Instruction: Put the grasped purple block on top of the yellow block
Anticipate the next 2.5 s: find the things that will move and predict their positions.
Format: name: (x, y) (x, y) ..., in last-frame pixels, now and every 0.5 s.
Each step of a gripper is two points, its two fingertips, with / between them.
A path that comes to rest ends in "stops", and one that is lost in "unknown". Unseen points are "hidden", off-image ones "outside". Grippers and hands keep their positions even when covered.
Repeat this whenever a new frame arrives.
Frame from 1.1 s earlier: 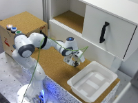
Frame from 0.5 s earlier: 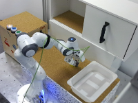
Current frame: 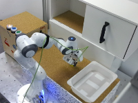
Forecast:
gripper: (76, 60)/(74, 59) (75, 59)/(73, 58) (75, 60)/(73, 59) (78, 60)/(72, 57) stops

